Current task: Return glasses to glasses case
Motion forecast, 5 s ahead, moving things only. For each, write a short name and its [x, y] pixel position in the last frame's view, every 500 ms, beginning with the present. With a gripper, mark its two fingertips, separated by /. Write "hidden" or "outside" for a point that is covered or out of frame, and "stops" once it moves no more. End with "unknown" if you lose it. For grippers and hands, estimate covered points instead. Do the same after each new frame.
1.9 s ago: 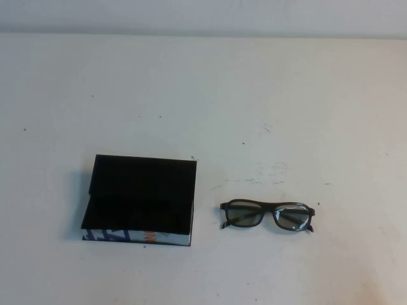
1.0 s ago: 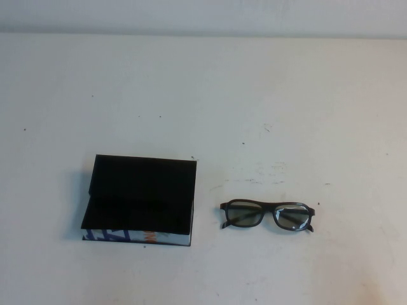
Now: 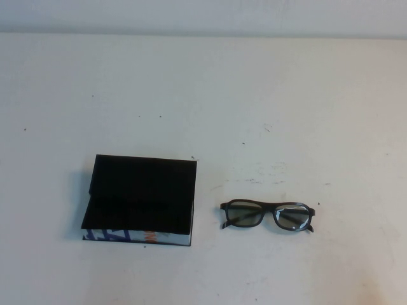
robot's right gripper: outside outside outside [405, 264]/[405, 264] [338, 261]/[338, 261] [286, 229]/[287, 226] [272, 217]/[269, 197] [270, 213]/[267, 192] [268, 217]/[265, 198] [267, 220]/[264, 201] [269, 223]/[266, 204]

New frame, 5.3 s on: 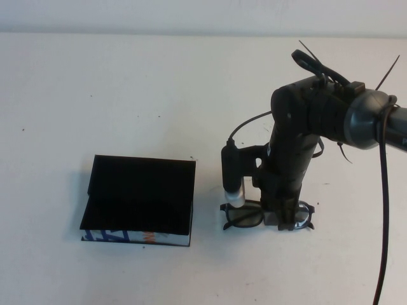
dark-framed glasses: [268, 215] [260, 210] [199, 198] [145, 201] [142, 205] [140, 209] [140, 212] [142, 215] stops
robot's right gripper: [270, 222]/[267, 208] [274, 220]/[274, 216] [190, 197]/[190, 194] [139, 202]/[139, 198] [139, 203]/[139, 199] [137, 213]/[138, 209] [140, 221]/[141, 217] [142, 224]/[143, 217] [138, 218]/[141, 198] [140, 182]/[146, 163] [199, 109]/[199, 109]

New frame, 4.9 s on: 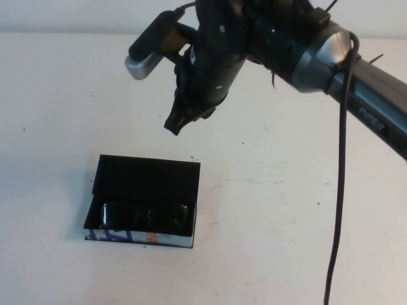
black glasses case: [143, 201] [143, 201] [143, 201] [143, 201] [143, 201] [143, 201] [143, 201] [143, 202] [144, 204] [142, 210] [139, 221]
robot's left gripper: outside outside outside [92, 235]/[92, 235] [130, 240]/[130, 240] [142, 250]/[142, 250] [145, 247]/[145, 247] [146, 247]/[146, 247] [146, 247]/[146, 247] [146, 247]/[146, 247] [113, 231]/[113, 231]
robot's right gripper: [191, 113]/[191, 112] [194, 110]/[194, 110] [208, 107]/[209, 107] [211, 108]/[211, 108] [211, 115]/[211, 115] [197, 118]/[197, 118] [188, 132]/[188, 132] [187, 160]/[187, 160] [164, 167]/[164, 167] [156, 186]/[156, 186] [163, 215]/[163, 215]

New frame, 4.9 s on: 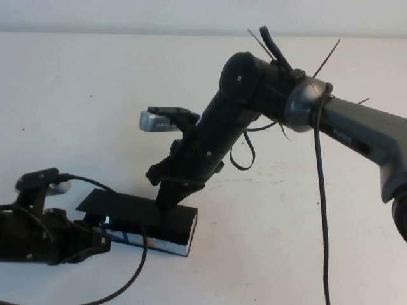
robot's left gripper: [123, 242]/[123, 242] [60, 178]/[60, 178] outside outside outside outside outside outside outside outside outside
robot's right gripper: [161, 206]/[161, 206] [162, 228]/[162, 228] [192, 179]/[192, 179] [289, 228]/[289, 228] [346, 272]/[346, 272] [353, 274]/[353, 273] outside outside stops

